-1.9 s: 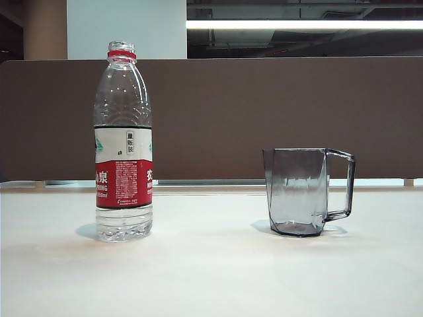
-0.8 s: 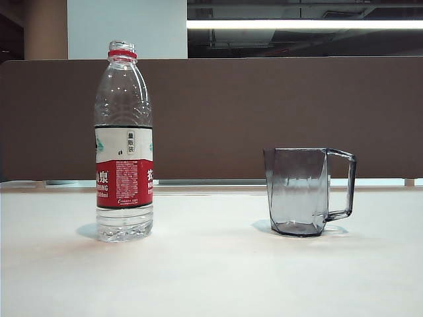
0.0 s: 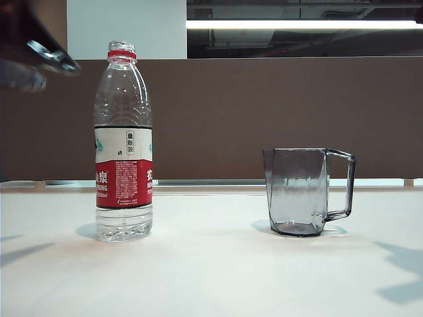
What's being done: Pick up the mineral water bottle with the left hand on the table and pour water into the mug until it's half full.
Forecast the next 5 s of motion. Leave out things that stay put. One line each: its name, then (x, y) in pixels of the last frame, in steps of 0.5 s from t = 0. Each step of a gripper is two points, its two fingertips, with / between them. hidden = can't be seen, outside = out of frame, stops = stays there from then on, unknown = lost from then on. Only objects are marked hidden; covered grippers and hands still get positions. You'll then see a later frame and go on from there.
robot's left gripper: (37, 83)/(71, 69) (71, 140)/(118, 125) (107, 161)/(149, 147) (115, 162)/(157, 151) (120, 169)/(161, 159) (121, 165)/(162, 157) (121, 165)/(162, 157) (121, 165)/(162, 157) (128, 163)/(155, 158) stops
robot's right gripper: (415, 23)/(415, 23) (408, 39)/(408, 39) (408, 39)/(408, 39) (408, 40)/(408, 40) (410, 46)/(410, 46) (410, 46)/(410, 46) (410, 46)/(410, 46) (410, 46)/(410, 46) (410, 47)/(410, 47) (412, 52)/(412, 52) (412, 52)/(412, 52)

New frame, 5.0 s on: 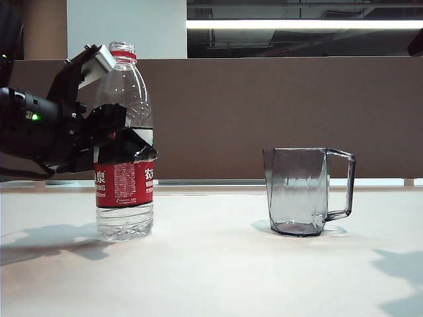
clear water bottle with red label: (124, 144) (138, 143) (166, 113) (197, 111) (209, 131) (222, 136) (226, 141) (223, 140) (221, 140) (220, 135) (226, 133)
robot's left gripper: (130, 163)/(152, 158) (143, 161)/(166, 156) (170, 117)/(192, 115) (193, 125)/(216, 131) (203, 141)/(222, 153) (216, 145)/(230, 163) (219, 146)/(229, 168) (215, 143)/(222, 166) (214, 141)/(218, 166) (214, 132)/(215, 158) (222, 127)/(222, 153)
robot's right gripper: (412, 52)/(412, 52) (412, 52)/(412, 52) (412, 52)/(412, 52) (412, 52)/(412, 52) (412, 52)/(412, 52) (408, 57)/(408, 57) (399, 54)/(399, 54) stops

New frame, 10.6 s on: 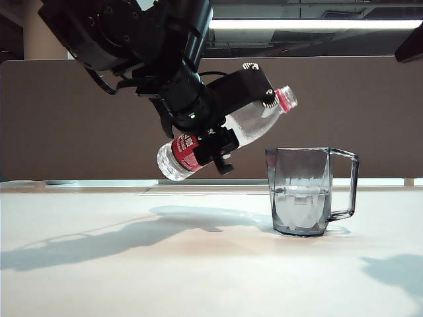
clear water bottle with red label: (225, 132) (219, 107) (184, 96) (145, 107) (127, 121) (111, 137) (113, 144) (116, 144) stops
robot's left gripper: (218, 134)/(227, 154) (210, 117)/(229, 129) (176, 106)/(197, 109) (143, 120)/(163, 119) (123, 141)/(144, 140) (113, 155)/(133, 153) (111, 158)/(138, 156) (101, 159)/(153, 155) (90, 151)/(139, 153) (56, 148)/(108, 151) (59, 115)/(61, 115)

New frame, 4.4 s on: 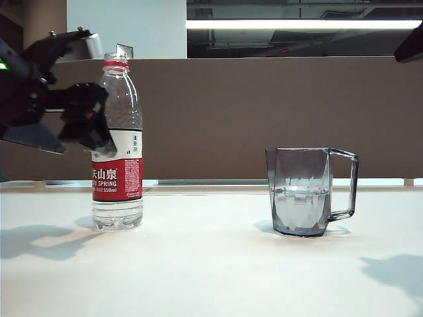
robot's left gripper: (60, 149)/(110, 154) (63, 121)/(66, 121) (43, 64)/(45, 64) (16, 27)/(18, 26) outside outside outside outside stops
robot's right gripper: (399, 56)/(399, 56) (399, 57)/(399, 57) (399, 57)/(399, 57) (399, 57)/(399, 57) (399, 57)/(399, 57) (399, 57)/(399, 57) (399, 57)/(399, 57) (399, 57)/(399, 57) (399, 57)/(399, 57) (399, 57)/(399, 57) outside

